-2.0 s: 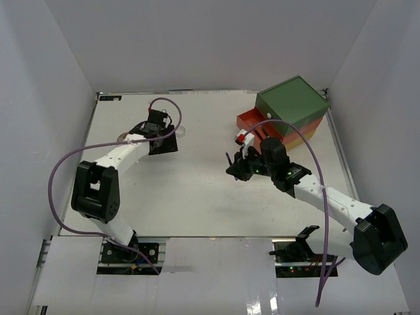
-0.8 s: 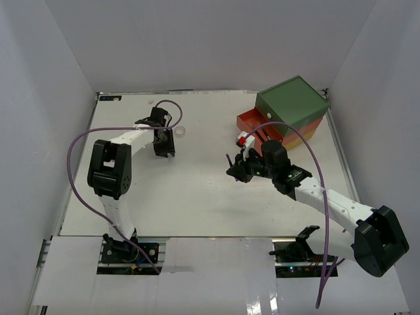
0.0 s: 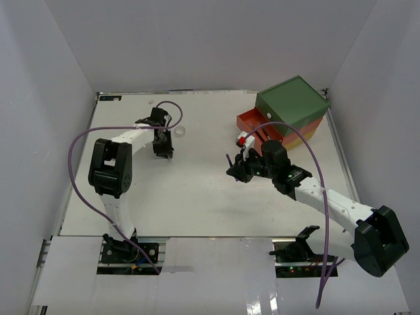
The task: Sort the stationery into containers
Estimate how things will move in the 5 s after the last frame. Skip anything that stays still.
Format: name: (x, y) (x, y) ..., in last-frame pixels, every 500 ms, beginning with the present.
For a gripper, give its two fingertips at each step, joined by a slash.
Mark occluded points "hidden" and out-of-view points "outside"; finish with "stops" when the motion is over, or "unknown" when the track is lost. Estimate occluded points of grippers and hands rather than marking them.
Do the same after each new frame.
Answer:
purple pen: (232, 167) (231, 169) (219, 170) (203, 168) (193, 164) (191, 159) (190, 155) (190, 152) (190, 150) (191, 150) (193, 150)
clear pen cap: (168, 155) (170, 156) (179, 143) (183, 135) (184, 131) (185, 131) (185, 132) (185, 132) (185, 132) (187, 132) (189, 133)
robot's left gripper: (168, 157)/(171, 156) (171, 156)/(172, 156) (178, 137)/(180, 137) (182, 130)/(183, 130) (182, 128)/(183, 129) (183, 128)/(184, 128) (183, 128)/(184, 129) (184, 130)/(184, 130) (184, 129)/(185, 129) (185, 130)/(186, 130) (187, 130)/(188, 131)
robot's right gripper: (226, 171)/(227, 170) (226, 172)/(227, 171) (215, 175)/(215, 174) (196, 174)/(197, 173) (185, 170)/(186, 168) (185, 165)/(186, 164) (184, 160)/(185, 159) (184, 158)/(184, 157) (183, 154)/(184, 153) (185, 155)/(186, 154) (187, 155)/(188, 154)

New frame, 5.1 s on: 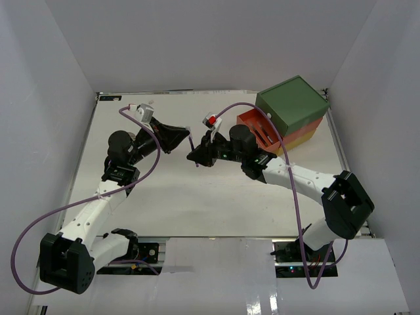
purple pen: (194, 150) (195, 152) (194, 150) (196, 150) (198, 149) (200, 149) (202, 153) (204, 155) (203, 154) stops
clear pen cap: (189, 133) (190, 133) (190, 133) (193, 133) (195, 134) (197, 136) (198, 140) stops
robot's left gripper: (187, 130)/(188, 131) (188, 131)/(189, 131) (188, 130)/(189, 131) (186, 131)/(191, 134) (183, 129)/(193, 137) (188, 124)/(194, 135) (198, 132)/(198, 146) (200, 131)/(199, 145) (204, 135)/(203, 144) (206, 138)/(206, 141) (204, 135)/(204, 137)
robot's right gripper: (187, 155)/(188, 154) (188, 156)/(189, 155) (188, 155)/(189, 154) (189, 150)/(190, 149) (191, 151)/(192, 149) (194, 156)/(194, 154) (198, 163)/(198, 162) (197, 163)/(197, 161) (195, 162)/(195, 160) (195, 161)/(195, 160) (195, 157)/(195, 155)

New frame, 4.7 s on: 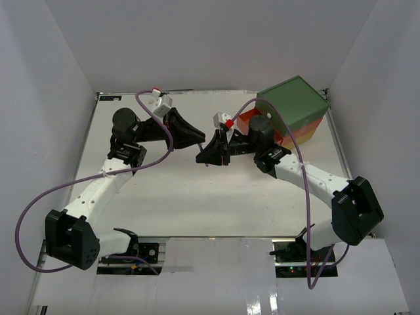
purple pen: (202, 152) (202, 152) (203, 155) (203, 155) (204, 153) (205, 151) (206, 152) (208, 156) (210, 156) hidden hidden
clear pen cap: (198, 140) (198, 140) (198, 142) (198, 142) (199, 141) (201, 139) (203, 140) (204, 144) (206, 145) hidden hidden
robot's left gripper: (206, 136)/(206, 139) (204, 135)/(204, 137) (204, 138)/(205, 140) (204, 138)/(205, 140) (206, 137)/(206, 139) (208, 134)/(208, 136) (210, 132)/(210, 134) (209, 127)/(211, 134) (196, 116)/(207, 126) (162, 133)/(180, 132) (161, 136)/(180, 135)
robot's right gripper: (195, 159)/(195, 158) (195, 157)/(196, 156) (196, 161)/(196, 160) (196, 160)/(196, 159) (197, 159)/(197, 158) (198, 157)/(198, 155) (199, 156)/(199, 155) (200, 160)/(200, 159) (212, 151)/(212, 150) (254, 122)/(255, 121) (255, 130)/(263, 124)

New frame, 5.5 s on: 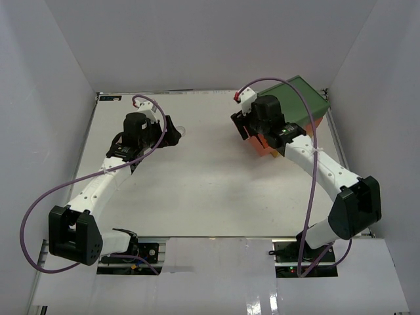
red drawer: (264, 129) (265, 129) (270, 126) (276, 124) stops
robot's left gripper: (161, 136)/(180, 135) (157, 137)/(177, 135) (156, 138)/(176, 136) (156, 138)/(176, 136) (157, 139)/(176, 137) (158, 139)/(177, 137) (189, 143)/(205, 147) (229, 132)/(243, 140) (247, 133)/(256, 140) (254, 136)/(259, 141) (260, 136)/(265, 141)
robot's right gripper: (238, 128)/(252, 117) (226, 149)/(240, 138) (234, 140)/(249, 129) (243, 136)/(258, 126) (248, 133)/(264, 123) (246, 130)/(263, 120) (256, 109)/(278, 102) (264, 114)/(285, 110) (259, 115)/(277, 111) stops

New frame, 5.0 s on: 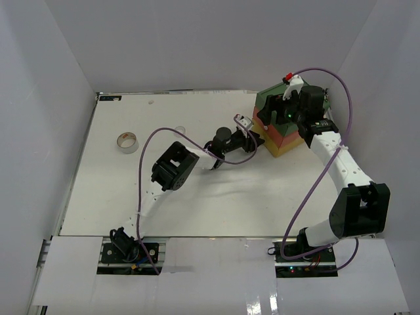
yellow drawer: (278, 135) (278, 135) (278, 135) (276, 136) (269, 140) (263, 144) stops
robot's left gripper: (260, 136)/(264, 141) (262, 134)/(266, 138) (264, 135)/(266, 139) (263, 137)/(265, 139) (256, 142)/(258, 145) (247, 148)/(249, 151) (241, 149)/(250, 157) (205, 126)/(223, 129) (113, 141)/(129, 130) (112, 145)/(121, 138) (119, 143)/(119, 143)
robot's right gripper: (257, 114)/(274, 110) (257, 114)/(274, 110) (257, 114)/(274, 110) (257, 114)/(274, 110) (256, 114)/(274, 110) (257, 114)/(274, 110) (258, 114)/(275, 110) (267, 118)/(286, 113) (260, 133)/(278, 127) (256, 134)/(274, 128) (252, 137)/(269, 129)

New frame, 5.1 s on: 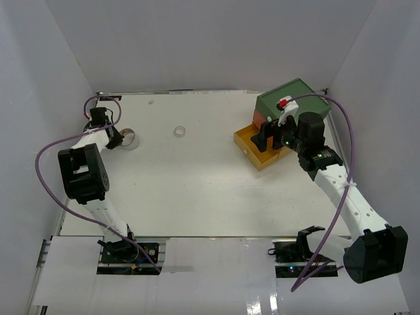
large clear tape roll: (129, 139) (177, 140) (199, 145) (202, 149) (203, 149) (218, 147) (238, 143) (254, 140) (259, 143) (263, 148) (263, 149)
robot's left gripper: (119, 143)/(119, 143) (169, 139)/(169, 139) (191, 144)/(191, 144) (193, 147)/(193, 147) (193, 148)/(193, 148) (190, 145)/(199, 147) (179, 138)/(198, 140) (177, 138)/(196, 139) (177, 138)/(196, 140) (176, 138)/(196, 140) (166, 138)/(184, 137)
robot's right gripper: (251, 138)/(268, 130) (224, 159)/(238, 144) (210, 157)/(227, 147) (205, 145)/(219, 140) (210, 147)/(214, 146) (214, 147)/(214, 147) (235, 143)/(236, 143) (266, 138)/(267, 138) (270, 141)/(271, 141) (263, 141)/(273, 141) (251, 134)/(267, 130)

